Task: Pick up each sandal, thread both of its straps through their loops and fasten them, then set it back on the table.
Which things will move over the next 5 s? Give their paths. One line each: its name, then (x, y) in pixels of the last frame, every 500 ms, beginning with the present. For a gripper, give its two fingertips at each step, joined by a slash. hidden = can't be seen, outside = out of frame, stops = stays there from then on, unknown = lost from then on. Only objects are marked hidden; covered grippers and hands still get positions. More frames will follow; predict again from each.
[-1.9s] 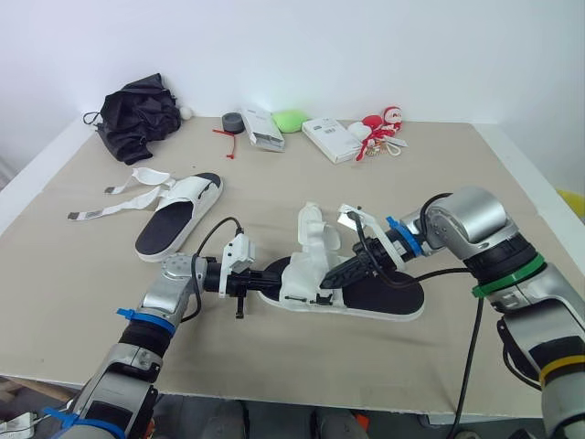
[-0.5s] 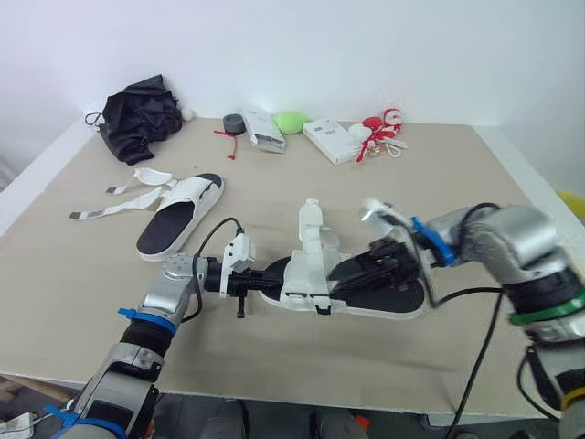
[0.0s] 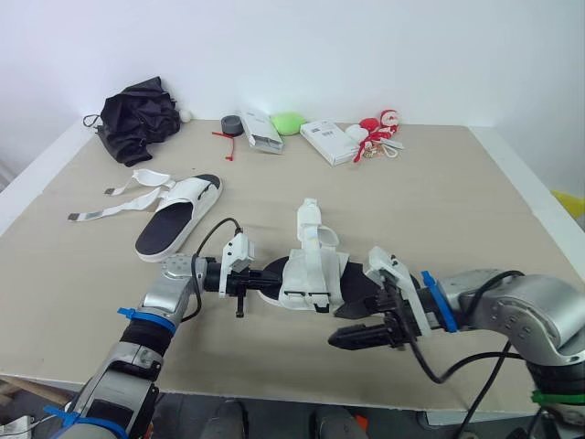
white and black strap sandal: (337, 284) (335, 283) (335, 283) (330, 281) (328, 283) (326, 292) (326, 296) (327, 279) (328, 265) stops
right gripper: (328, 341)/(334, 315) (315, 326)/(325, 303) (322, 318)/(333, 298) (311, 314)/(324, 295) (309, 315)/(320, 300) (304, 322)/(307, 318) (305, 325)/(308, 319) (317, 311)/(320, 300) (327, 300)/(330, 286) (330, 299)/(336, 287) (317, 302)/(325, 291)

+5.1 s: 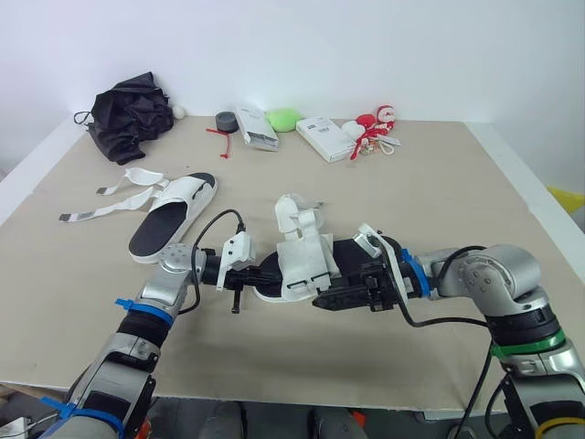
right gripper: (312, 304)/(320, 292) (315, 301)/(318, 296) (326, 303)/(329, 298) (303, 255)/(304, 250) (288, 226)/(290, 222) (291, 215)/(293, 213) (292, 195)/(294, 192) (292, 187)/(294, 184) (279, 210)/(282, 208) (263, 208)/(266, 206) (255, 202)/(258, 200)

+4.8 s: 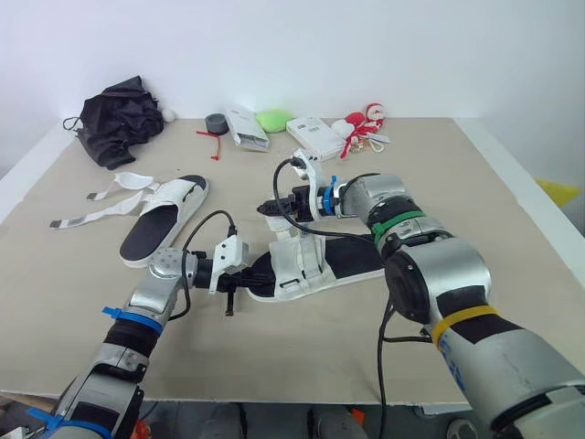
right gripper: (257, 209)/(260, 207) (252, 191)/(255, 189) (275, 188)/(278, 186) (282, 198)/(279, 193) (288, 207)/(280, 201) (282, 210)/(276, 204) (267, 207)/(267, 203) (265, 205)/(268, 201) (272, 205)/(275, 199) (278, 204)/(282, 196) (283, 214)/(286, 199)

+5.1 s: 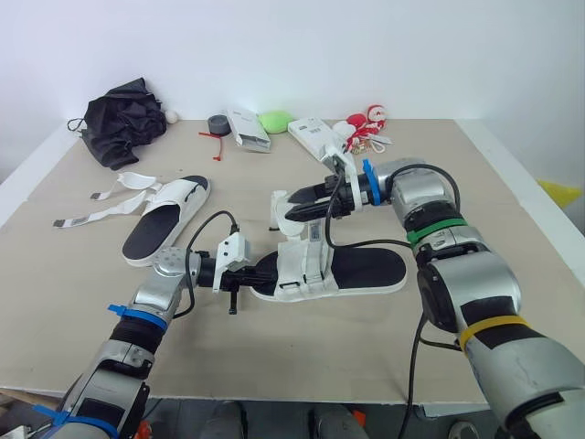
right gripper: (284, 217)/(287, 200) (296, 223)/(299, 207) (312, 253)/(314, 243) (303, 212)/(309, 201) (289, 218)/(296, 209) (265, 218)/(271, 209) (271, 222)/(278, 213) (276, 225)/(285, 216) (295, 238)/(301, 221) (333, 263)/(333, 226) (354, 292)/(352, 243)

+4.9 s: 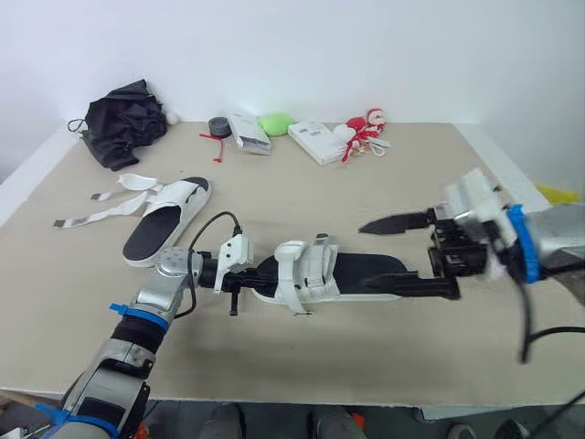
right gripper: (364, 284)/(358, 230) (316, 325)/(329, 293) (292, 327)/(310, 302) (294, 312)/(300, 305) (283, 274)/(285, 271) (290, 274)/(292, 271) (293, 277)/(296, 274) (295, 281)/(297, 278) (292, 292)/(293, 288) (287, 279)/(289, 276) (283, 260)/(285, 257)

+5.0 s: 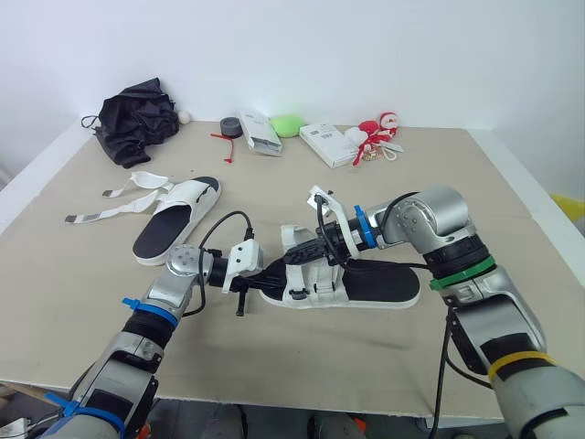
left gripper: (285, 283)/(284, 289) (285, 283)/(284, 289) (285, 283)/(284, 289) (285, 282)/(284, 289) (285, 281)/(284, 287) (282, 281)/(282, 287) (284, 281)/(283, 287) (286, 280)/(286, 286) (288, 279)/(287, 285) (290, 279)/(289, 285) (277, 271)/(276, 276)
right gripper: (283, 260)/(285, 257) (286, 277)/(288, 273) (289, 294)/(292, 290) (332, 314)/(336, 291) (303, 330)/(316, 310) (295, 319)/(300, 315) (292, 320)/(293, 316) (282, 250)/(284, 246) (291, 237)/(293, 235) (326, 192)/(328, 189) (339, 216)/(346, 204)

